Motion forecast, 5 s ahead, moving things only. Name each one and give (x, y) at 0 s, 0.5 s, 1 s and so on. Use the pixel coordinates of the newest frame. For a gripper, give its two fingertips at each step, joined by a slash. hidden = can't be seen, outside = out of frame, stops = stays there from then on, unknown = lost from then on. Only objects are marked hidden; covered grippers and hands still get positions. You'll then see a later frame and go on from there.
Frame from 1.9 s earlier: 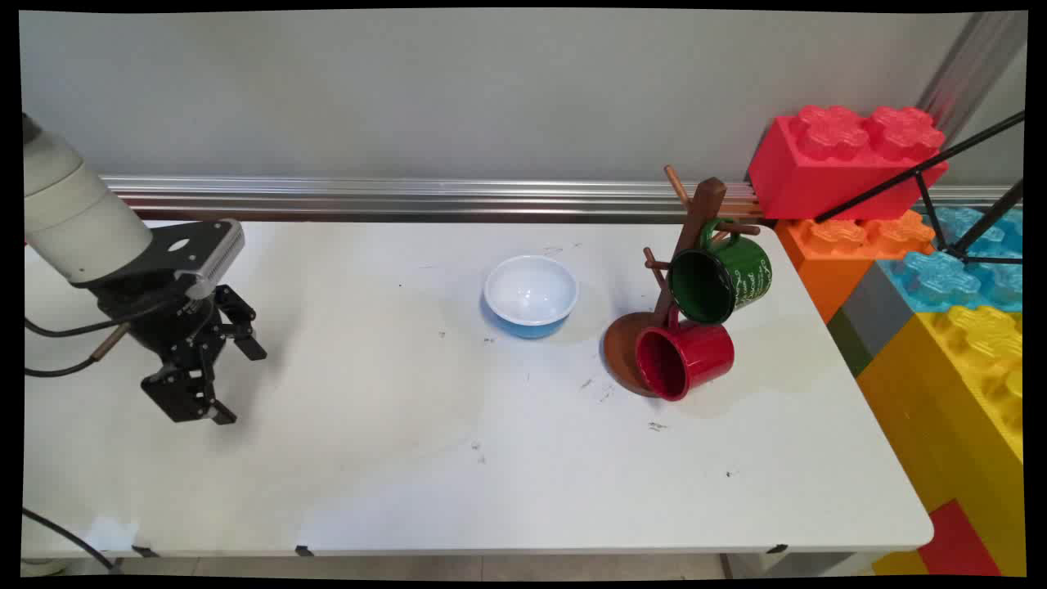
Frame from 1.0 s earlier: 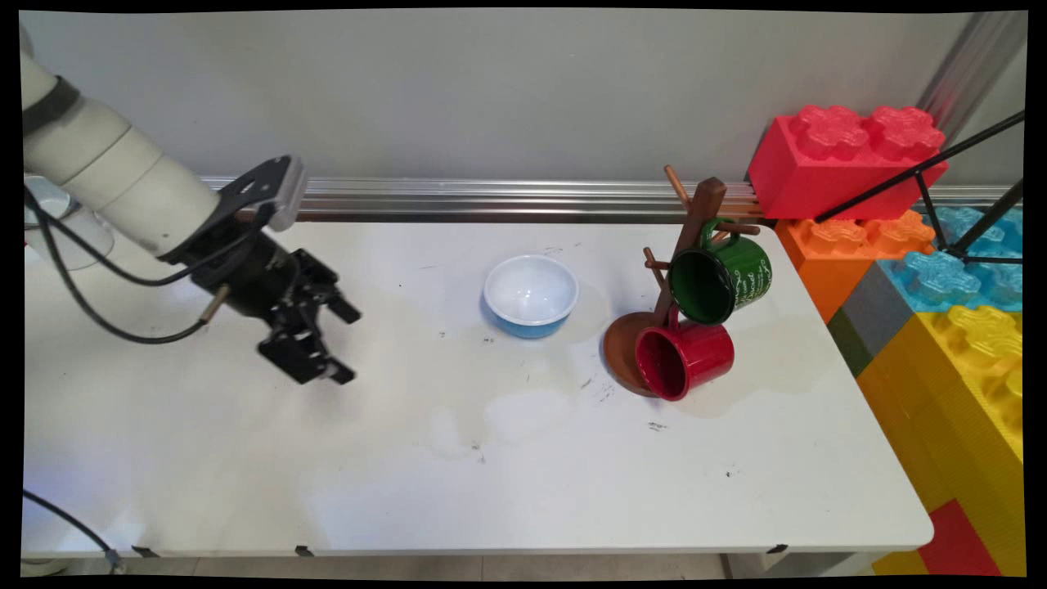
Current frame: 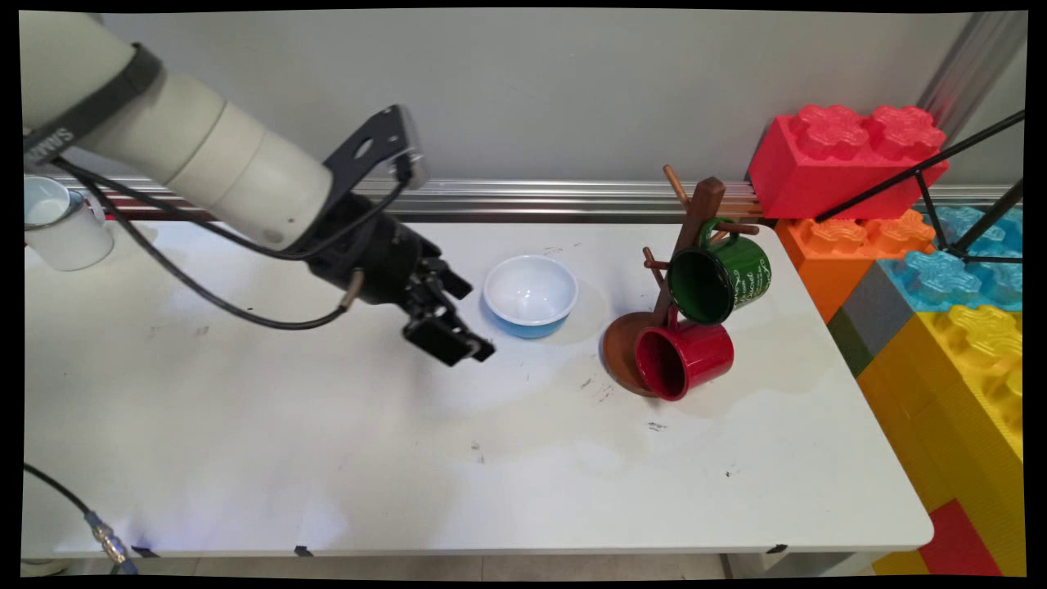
robot gripper: (489, 352)/(468, 290) (565, 340)/(529, 276) (630, 339)/(582, 276) (674, 336)/(626, 275) (707, 335)/(660, 275) (724, 337)/(678, 276) (742, 339)/(697, 278) (758, 338)/(712, 276) (771, 334)/(721, 273) (778, 331)/(725, 270) (784, 328)/(729, 268)

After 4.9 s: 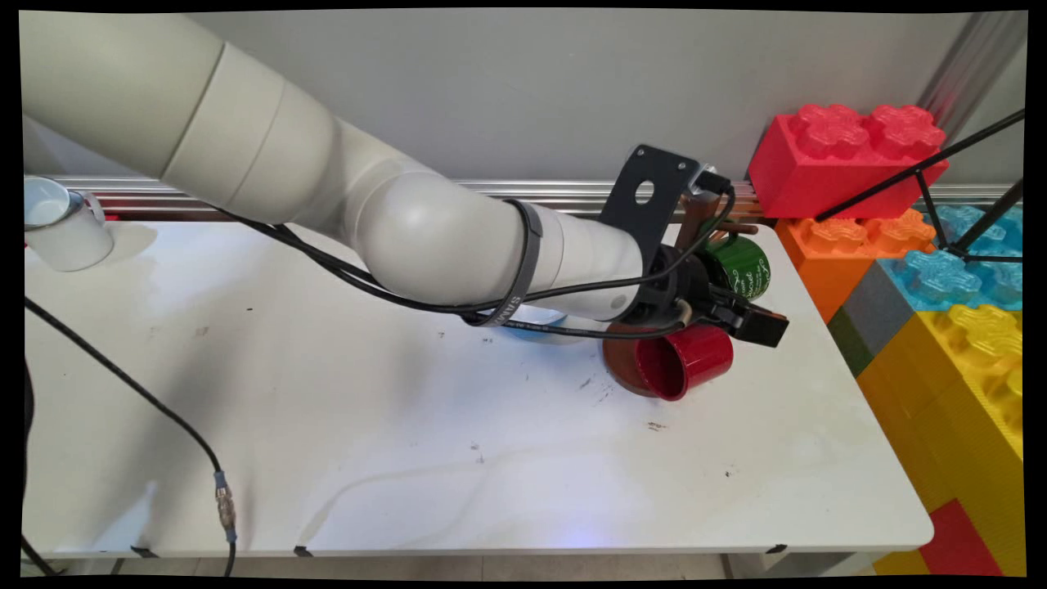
green mug: (720, 278) (720, 278) (720, 278) (721, 278) (719, 276) (715, 276) (720, 275) (729, 273) (738, 270) (751, 276) (765, 284)
robot gripper: (782, 329)/(728, 268) (788, 324)/(733, 267) (791, 319)/(739, 267) (771, 306)/(750, 285) (756, 299)/(747, 290) (746, 300)/(739, 292) (748, 300)/(741, 292) (756, 298)/(749, 290) (764, 296)/(756, 288) (776, 304)/(768, 295) (789, 312)/(780, 304)

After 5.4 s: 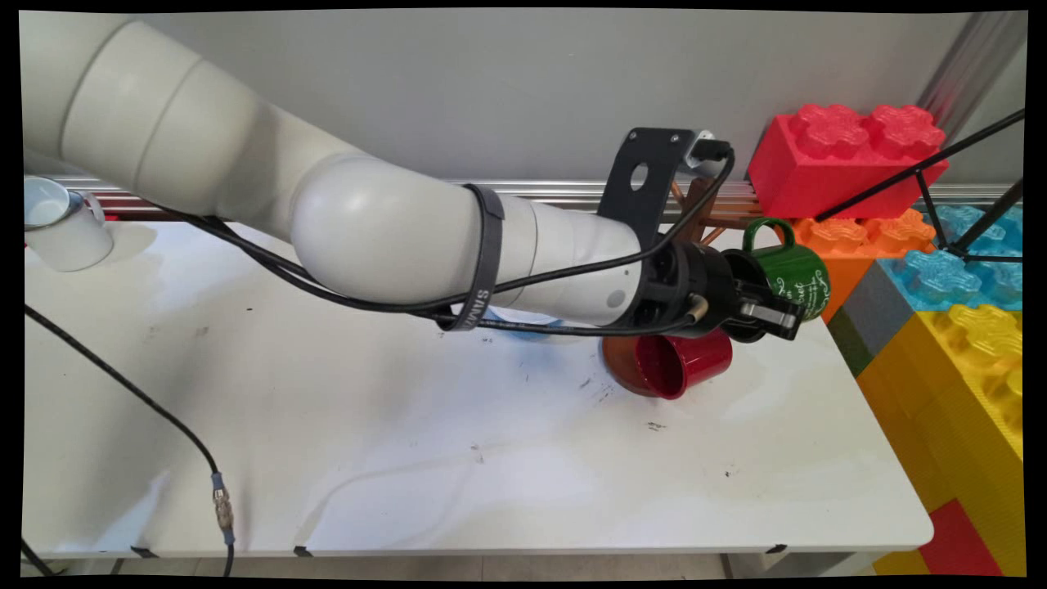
green mug: (775, 290) (755, 298) (721, 303) (671, 313) (617, 328) (562, 344) (524, 357) (509, 367) (509, 371) (513, 376) (522, 381)
robot gripper: (798, 319)/(790, 311) (775, 327)/(767, 319) (741, 331)/(733, 323) (686, 341)/(680, 333) (628, 358)/(623, 350) (570, 376)/(566, 368) (530, 391)/(527, 382) (519, 401)/(516, 393) (522, 405)/(519, 397) stops

